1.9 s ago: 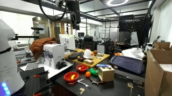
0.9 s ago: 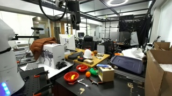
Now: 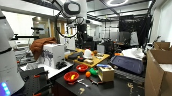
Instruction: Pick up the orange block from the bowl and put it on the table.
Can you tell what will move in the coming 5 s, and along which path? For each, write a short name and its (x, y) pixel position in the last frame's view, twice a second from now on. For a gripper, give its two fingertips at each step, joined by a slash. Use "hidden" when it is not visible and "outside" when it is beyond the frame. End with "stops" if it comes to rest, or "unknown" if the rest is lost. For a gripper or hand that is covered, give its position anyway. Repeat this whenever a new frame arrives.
gripper: (84, 45)/(80, 43) (86, 53)/(81, 51) (88, 58)/(83, 56) (86, 60)/(81, 57) (81, 61)/(77, 58) (78, 64)/(73, 62) (78, 64)/(73, 62) (80, 65)/(75, 63) (84, 66)/(79, 64) (85, 67)/(80, 65) (85, 67)/(80, 66)

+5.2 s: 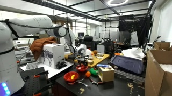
orange-red block: (83, 68) (83, 68) (83, 68) (85, 67) (87, 66) (92, 67) (97, 72) (99, 80) (100, 85) (99, 86) (101, 88)
gripper: (85, 68)/(80, 66) (85, 69)/(81, 67) (84, 69)/(82, 68) (87, 68)/(84, 67) (88, 65)/(85, 64) (93, 66)/(90, 65) (99, 72)/(97, 70) (100, 79)/(99, 77) (100, 86)/(101, 83) (98, 86)/(99, 82) (100, 88)/(101, 84)

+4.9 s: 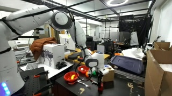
gripper: (100, 87)/(100, 84) (99, 89)/(99, 83) (95, 75)/(93, 71) (86, 68)/(83, 65) (81, 67)/(77, 64) (80, 67)/(76, 65) (82, 66)/(78, 64) (82, 66)/(78, 63) (83, 62)/(79, 60) (85, 54)/(80, 53) (85, 48)/(80, 48)

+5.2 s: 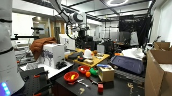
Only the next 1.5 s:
gripper: (85, 46)/(80, 46) (85, 41)/(80, 41) (86, 36)/(81, 37) (86, 34)/(81, 35)

